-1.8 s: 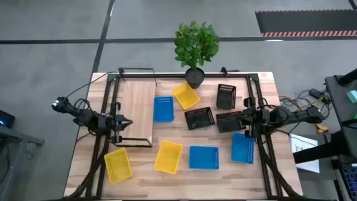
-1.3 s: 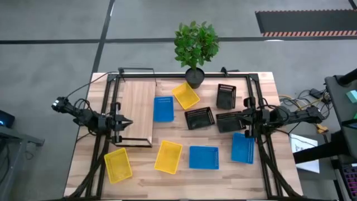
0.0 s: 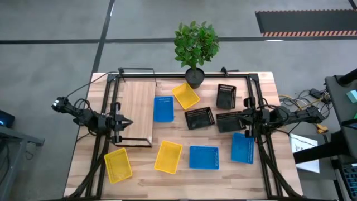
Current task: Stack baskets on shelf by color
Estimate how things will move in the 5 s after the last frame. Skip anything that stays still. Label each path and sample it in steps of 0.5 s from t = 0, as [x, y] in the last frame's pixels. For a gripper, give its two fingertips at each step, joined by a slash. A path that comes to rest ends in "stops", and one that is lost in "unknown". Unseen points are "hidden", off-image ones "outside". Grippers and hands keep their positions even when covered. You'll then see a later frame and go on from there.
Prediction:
robot's left gripper: [131, 122]/[131, 122] [132, 122]/[132, 122] [130, 121]/[130, 122] [111, 130]/[111, 130] [113, 125]/[113, 125] [113, 115]/[113, 115] [112, 114]/[112, 115] stops
robot's right gripper: [229, 117]/[229, 117] [229, 117]/[229, 117] [229, 117]/[229, 117] [229, 117]/[229, 117] [229, 117]/[229, 117] [229, 111]/[229, 111] [211, 116]/[211, 116] [195, 127]/[195, 127] [199, 132]/[199, 128] [202, 132]/[202, 126] [202, 128]/[202, 127]

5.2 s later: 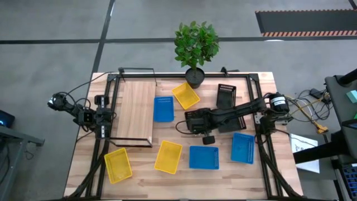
black plastic basket: [199, 119] [191, 111] [161, 98] [151, 88] [144, 87] [142, 90] stops
robot's left gripper: [110, 114]/[110, 114] [105, 109]/[105, 109] [97, 104]/[97, 104] [97, 103]/[97, 104] [96, 103]/[96, 103] [96, 103]/[96, 103] [107, 94]/[107, 94] [132, 93]/[132, 93] [152, 99]/[152, 99] [134, 90]/[134, 90] [132, 91]/[132, 91]
robot's right gripper: [201, 128]/[201, 128] [192, 120]/[192, 120] [161, 107]/[161, 107] [152, 96]/[152, 96] [144, 94]/[144, 94] [144, 95]/[144, 92] [158, 98]/[158, 95] [180, 116]/[180, 116] [195, 129]/[195, 129] [199, 127]/[199, 127] [199, 128]/[199, 128]

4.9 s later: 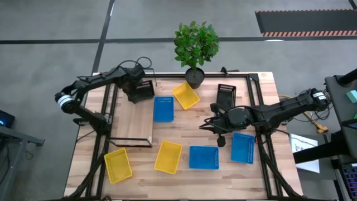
robot's left gripper: [133, 91]/[133, 91] [129, 87]/[129, 87] [132, 101]/[132, 101] [129, 99]/[129, 99] [128, 98]/[128, 98] [135, 103]/[135, 103] [136, 156]/[136, 156] [120, 190]/[120, 190] [120, 186]/[120, 188] [120, 179]/[121, 185] [122, 180]/[123, 185]

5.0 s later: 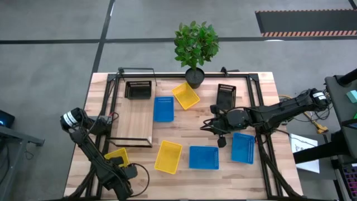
yellow plastic basket: [118, 165] [134, 157] [149, 149] [152, 137] [145, 122] [138, 112] stops
robot's left gripper: [122, 180]/[123, 185] [125, 188]/[125, 188] [139, 186]/[139, 186] [148, 116]/[148, 116] [149, 113]/[149, 113] [149, 113]/[149, 113] [145, 115]/[145, 115] [147, 111]/[147, 111] [153, 109]/[156, 110] [156, 108]/[157, 110] [159, 110]/[159, 110]

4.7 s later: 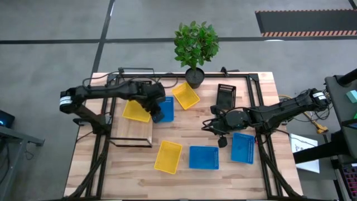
robot's left gripper: [160, 112]/[160, 112] [159, 109]/[159, 109] [154, 104]/[154, 104] [157, 104]/[157, 104] [167, 111]/[167, 111] [160, 114]/[160, 115] [146, 112]/[146, 112] [136, 110]/[136, 110] [126, 107]/[126, 107] stops
robot's right gripper: [201, 129]/[201, 129] [201, 129]/[201, 129] [201, 129]/[201, 129] [201, 129]/[201, 129] [200, 129]/[200, 129] [191, 131]/[191, 131] [174, 125]/[174, 125] [164, 116]/[164, 114] [157, 120]/[159, 113] [160, 121]/[161, 115] [162, 121]/[162, 118]

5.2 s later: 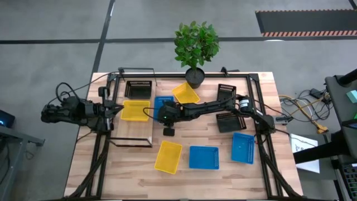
blue plastic basket: [163, 109] [171, 109] [173, 115] [165, 122] [157, 125] [154, 129] [152, 130] [150, 131] [149, 130] [159, 130] [167, 127]
robot's right gripper: [162, 120]/[162, 119] [167, 120]/[167, 120] [178, 127]/[178, 127] [176, 129]/[176, 129] [172, 132]/[172, 132] [167, 134]/[167, 134] [165, 136]/[165, 136] [163, 137]/[163, 137] [162, 134]/[160, 133] [157, 133]/[155, 131] [158, 118]/[158, 117]

